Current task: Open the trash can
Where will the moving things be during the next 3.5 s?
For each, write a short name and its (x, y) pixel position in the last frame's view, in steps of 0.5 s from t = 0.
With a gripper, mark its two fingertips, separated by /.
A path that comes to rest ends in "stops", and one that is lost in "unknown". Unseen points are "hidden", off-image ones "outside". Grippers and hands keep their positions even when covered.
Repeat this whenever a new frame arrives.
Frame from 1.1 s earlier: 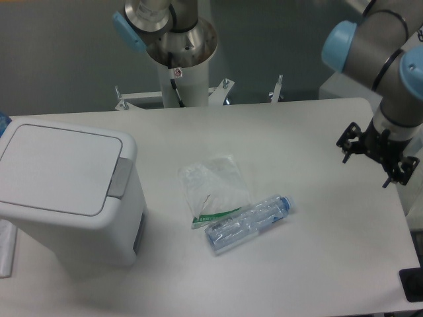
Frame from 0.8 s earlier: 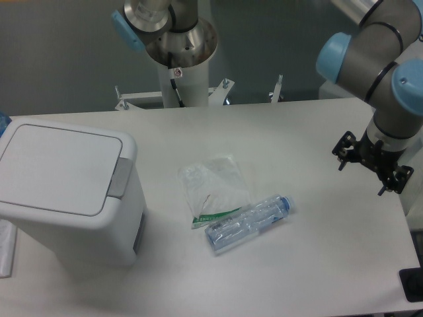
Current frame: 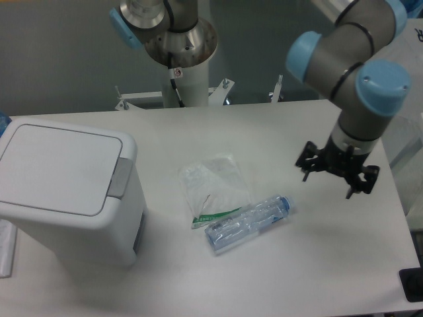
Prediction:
white trash can lid: (59, 169) (59, 169) (59, 169) (59, 169) (59, 169) (53, 162) (8, 142) (7, 143)
gripper: (348, 195)/(308, 178) (295, 213)/(251, 205) (234, 220)/(185, 208) (185, 188)/(137, 174) (170, 194)/(123, 179) (171, 197)/(124, 183) (171, 197)/(123, 183) (214, 199)/(165, 187)

